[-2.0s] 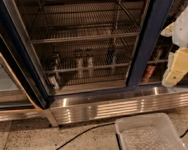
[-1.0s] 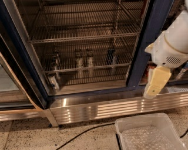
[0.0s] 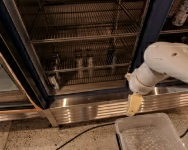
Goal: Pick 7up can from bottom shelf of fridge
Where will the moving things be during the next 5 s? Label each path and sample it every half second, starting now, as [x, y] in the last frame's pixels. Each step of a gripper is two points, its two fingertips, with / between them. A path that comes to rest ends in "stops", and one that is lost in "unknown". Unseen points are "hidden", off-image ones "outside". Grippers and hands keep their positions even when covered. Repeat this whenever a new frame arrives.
robot gripper: [129, 115]/[125, 76] [126, 116]/[124, 78] [119, 116]/[120, 85] [116, 113]/[119, 86] [113, 110]/[117, 84] [113, 110]/[117, 84] [113, 110]/[115, 84] [110, 108]/[115, 82] [108, 104]/[114, 78] [106, 100]/[113, 75] [103, 97]/[110, 73]

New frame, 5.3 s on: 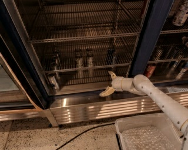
robot gripper: [100, 95]/[109, 72] [94, 89]/[107, 68] [91, 82]/[107, 64] [90, 80]/[108, 63] [88, 79]/[106, 63] [84, 79]/[103, 64] [81, 77]/[100, 62] [80, 74]/[100, 60] [81, 71]/[101, 59] [83, 70]/[102, 59] [83, 69]/[101, 59]

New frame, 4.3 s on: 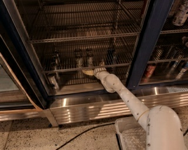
robot gripper: [82, 70]/[103, 59] [83, 69]/[102, 59] [84, 68]/[101, 59] [84, 66]/[99, 58] [84, 64]/[98, 57] [84, 62]/[97, 56] [85, 62]/[96, 56] [86, 62]/[95, 57] [86, 62]/[95, 57] [85, 62]/[94, 57] [85, 63]/[94, 58]

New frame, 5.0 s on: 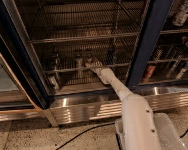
silver and green 7up can: [90, 62] [90, 63] [91, 64] [93, 70] [94, 74] [98, 80] [100, 80] [102, 75] [105, 69] [103, 70] [103, 68]
robot gripper: [85, 63]/[94, 58] [86, 64]/[95, 59] [86, 66]/[96, 61] [88, 71]/[98, 67] [89, 74]/[99, 70] [91, 81]/[102, 76] [93, 80]/[104, 74] [95, 76]/[106, 68] [97, 70]/[109, 62] [96, 71]/[108, 63] [95, 70]/[107, 60]

